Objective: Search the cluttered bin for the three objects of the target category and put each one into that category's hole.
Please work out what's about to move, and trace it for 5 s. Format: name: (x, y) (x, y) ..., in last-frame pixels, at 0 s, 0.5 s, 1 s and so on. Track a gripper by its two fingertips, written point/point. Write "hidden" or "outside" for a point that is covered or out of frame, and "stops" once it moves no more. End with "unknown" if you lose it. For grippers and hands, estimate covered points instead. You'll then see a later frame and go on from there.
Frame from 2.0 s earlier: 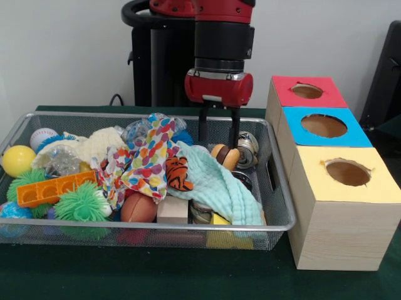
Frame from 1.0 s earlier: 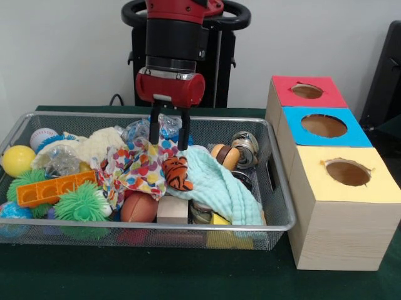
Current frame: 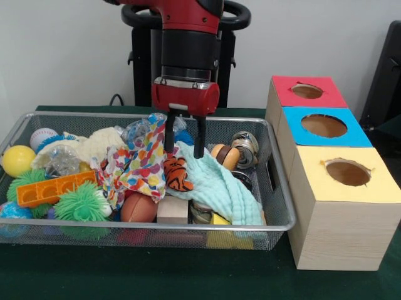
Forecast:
orange striped plush tiger: (177, 172) (177, 172) (177, 172) (177, 172) (177, 173) (177, 174) (177, 174) (176, 174) (181, 176) (190, 178) (202, 176)
mint green cloth: (217, 186) (217, 186) (217, 186) (217, 186) (217, 186) (217, 186) (217, 186) (217, 186) (219, 186) (225, 186) (228, 185)
robot gripper: (169, 151)/(198, 157) (177, 154)/(207, 159) (184, 152)/(214, 157) (172, 151)/(202, 157) (158, 152)/(187, 159) (150, 153)/(179, 161) (149, 155)/(179, 163) (156, 161)/(185, 168) (166, 174)/(193, 178) (181, 176)/(194, 179) (195, 174)/(206, 176)

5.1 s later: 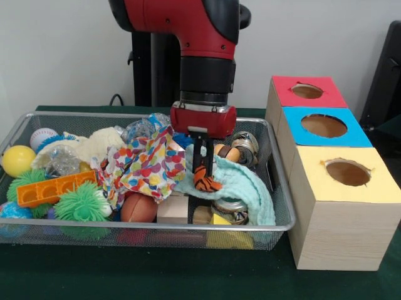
orange striped plush tiger: (205, 175) (227, 149) (258, 135) (285, 120) (296, 101) (292, 89) (284, 88) (295, 87) (306, 86) stops
robot gripper: (197, 174)/(209, 176) (217, 146)/(229, 149) (248, 132)/(261, 134) (277, 116)/(289, 118) (287, 96)/(300, 97) (284, 84)/(297, 86) (276, 83)/(288, 86) (287, 81)/(298, 84) (298, 80)/(309, 83) (285, 83)/(309, 88) (280, 85)/(307, 90)

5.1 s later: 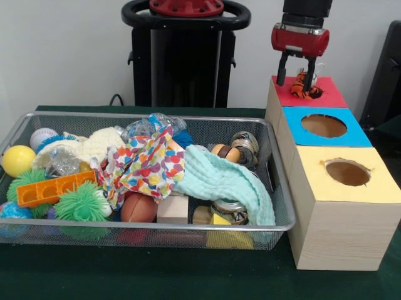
robot gripper: (280, 85)/(306, 91) (279, 82)/(305, 87) (280, 71)/(307, 75) (286, 63)/(308, 67) (297, 63)/(307, 64) (295, 65)/(303, 67) (288, 73)/(295, 75) (292, 77)/(299, 78) (302, 74)/(310, 75) (300, 76)/(308, 78) (295, 82)/(302, 84)

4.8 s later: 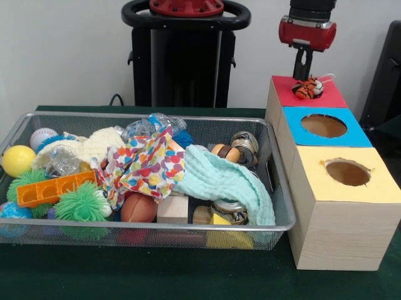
robot gripper: (296, 79)/(304, 81) (293, 88)/(300, 89) (294, 92)/(301, 94) (295, 92)/(302, 94) (296, 88)/(302, 90) (297, 77)/(304, 79) (294, 77)/(301, 79) (290, 76)/(298, 78) (292, 74)/(300, 76) (301, 75)/(308, 77) (306, 80)/(314, 81)

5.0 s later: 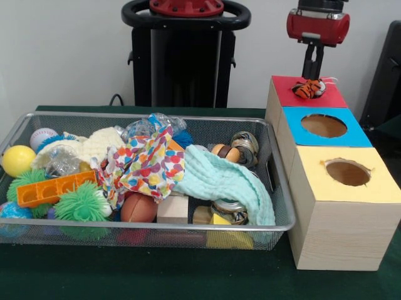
robot gripper: (306, 79)/(314, 81) (309, 87)/(317, 89) (310, 88)/(317, 90) (312, 87)/(320, 88) (319, 85)/(327, 86) (317, 84)/(324, 86) (302, 85)/(310, 87) (289, 87)/(296, 89) (289, 88)/(296, 89) (294, 85)/(302, 86) (298, 83)/(306, 84)

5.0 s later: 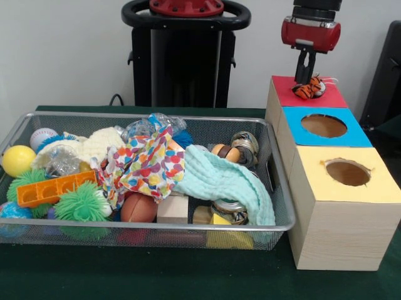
orange striped plush tiger: (310, 88) (310, 88) (310, 89) (311, 91) (314, 95) hidden hidden hidden hidden hidden hidden
robot gripper: (298, 83)/(306, 84) (299, 82)/(307, 83) (298, 86)/(306, 87) (296, 94)/(303, 97) (298, 111)/(305, 113) (293, 111)/(301, 114) (295, 102)/(302, 104) (298, 81)/(306, 82) (297, 64)/(305, 65) (241, 82)/(248, 84) (220, 92)/(227, 93)

